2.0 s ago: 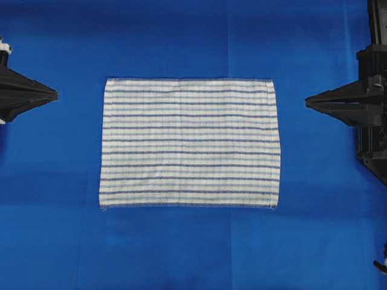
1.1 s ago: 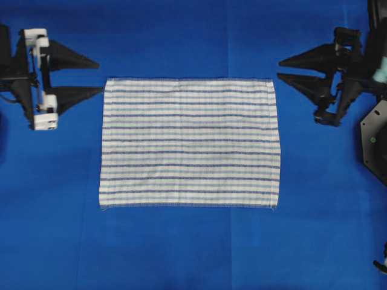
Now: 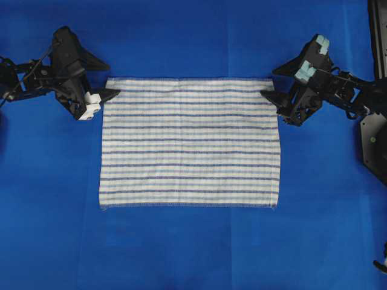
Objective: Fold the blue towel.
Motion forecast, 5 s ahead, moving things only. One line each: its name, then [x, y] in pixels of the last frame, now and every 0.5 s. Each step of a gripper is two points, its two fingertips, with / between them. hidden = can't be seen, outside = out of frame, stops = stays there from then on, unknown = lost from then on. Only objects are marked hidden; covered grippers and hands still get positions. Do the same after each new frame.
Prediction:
blue and white striped towel: [190, 143] [190, 141] [190, 139] [191, 138] [191, 145] [190, 160] [190, 171] stops
robot's left gripper: [109, 67]/[121, 94] [115, 81]/[116, 84] [118, 82]/[119, 85] [116, 79]/[117, 83] [118, 103]/[119, 106] [116, 143]/[116, 146] [112, 172]/[111, 176] [121, 181]/[120, 185] [119, 150]/[115, 186] [120, 130]/[121, 164] [121, 133]/[123, 159]
robot's right gripper: [263, 93]/[276, 75] [267, 89]/[268, 87] [269, 83]/[270, 82] [273, 82]/[274, 80] [273, 98]/[273, 97] [275, 133]/[275, 131] [272, 166]/[272, 164] [266, 185]/[268, 175] [270, 191]/[271, 156] [265, 155]/[274, 124] [260, 154]/[271, 126]

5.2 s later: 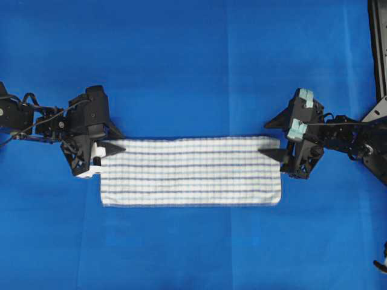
blue and white striped towel: [190, 172] [192, 160] [193, 148] [195, 139] [194, 133] [207, 116] [219, 109] [223, 109] [224, 111] [206, 119] [197, 120]
robot's left gripper: [122, 139]/[123, 152] [120, 144]/[121, 148] [116, 137]/[117, 141] [111, 133]/[111, 137] [135, 153]/[135, 157] [185, 167]/[185, 171] [214, 175]/[215, 179] [236, 180]/[236, 184] [236, 177]/[236, 181] [206, 173]/[207, 176] [178, 175]/[181, 187]
robot's right gripper: [262, 150]/[270, 129] [265, 140]/[265, 139] [267, 138]/[267, 137] [276, 135]/[276, 134] [264, 106]/[264, 105] [250, 58]/[251, 57] [231, 31]/[232, 30] [221, 25]/[222, 24] [217, 29]/[218, 28] [196, 35]/[197, 34] [172, 38]/[173, 37]

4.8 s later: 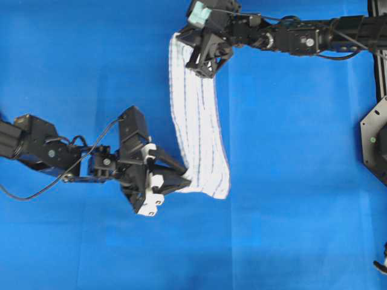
blue and white striped towel: [198, 120] [194, 120] [191, 117] [190, 117] [190, 117] [190, 117] [190, 117] [190, 117] [190, 116] [190, 113] [189, 111]
robot's left gripper: [187, 172]/[190, 184] [172, 177]/[176, 190] [165, 172]/[173, 192] [138, 172]/[144, 200] [140, 92]/[149, 124] [139, 53]/[153, 83] [142, 33]/[160, 59] [144, 25]/[164, 48] [145, 28]/[162, 46] [158, 38]/[160, 41] [163, 28]/[166, 32]
robot's right gripper: [178, 36]/[179, 36] [170, 39]/[172, 36] [163, 53]/[178, 27] [186, 49]/[204, 15] [228, 55]/[247, 20] [226, 51]/[246, 17] [211, 44]/[233, 14] [198, 45]/[219, 16] [193, 52]/[212, 24] [201, 41]/[202, 40] [200, 37]/[201, 35]

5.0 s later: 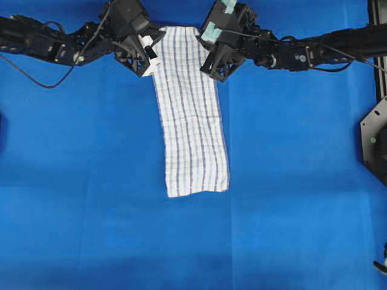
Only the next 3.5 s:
blue and white striped towel: [189, 111] [188, 100] [190, 118] [192, 135] [192, 142] [189, 145] stops
robot's left gripper: [163, 29]/[166, 32] [164, 14]/[166, 18] [178, 54]/[179, 58] [177, 129]/[177, 133] [173, 150]/[173, 155] [170, 154]/[169, 165] [161, 141]/[158, 184] [133, 130]/[126, 177]
robot's right gripper: [200, 37]/[201, 35] [207, 25]/[208, 24] [212, 51]/[213, 50] [220, 117]/[221, 115] [221, 145]/[222, 143] [220, 160]/[223, 146] [223, 170]/[229, 131] [266, 155]/[267, 109]

